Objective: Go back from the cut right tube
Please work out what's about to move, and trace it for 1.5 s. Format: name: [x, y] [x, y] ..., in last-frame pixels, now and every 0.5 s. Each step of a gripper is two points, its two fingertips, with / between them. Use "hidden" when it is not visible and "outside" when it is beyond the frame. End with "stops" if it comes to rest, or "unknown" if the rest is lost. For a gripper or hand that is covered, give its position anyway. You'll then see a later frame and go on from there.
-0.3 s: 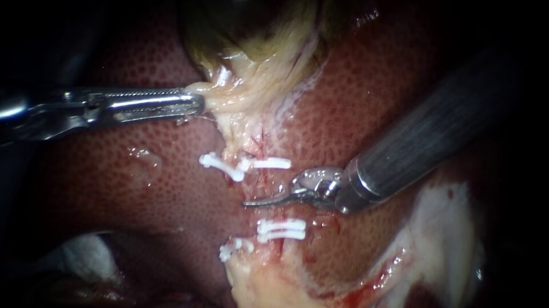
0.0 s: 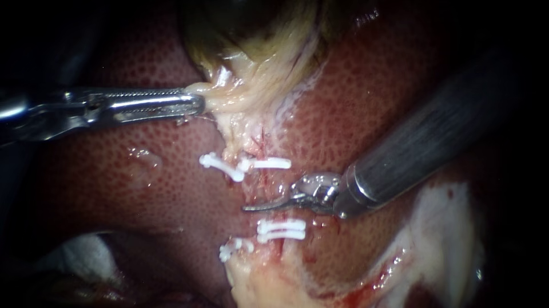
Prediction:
right gripper: [243, 208]/[244, 210] [245, 199]/[248, 225] [290, 181]/[296, 215] [335, 163]/[343, 204]

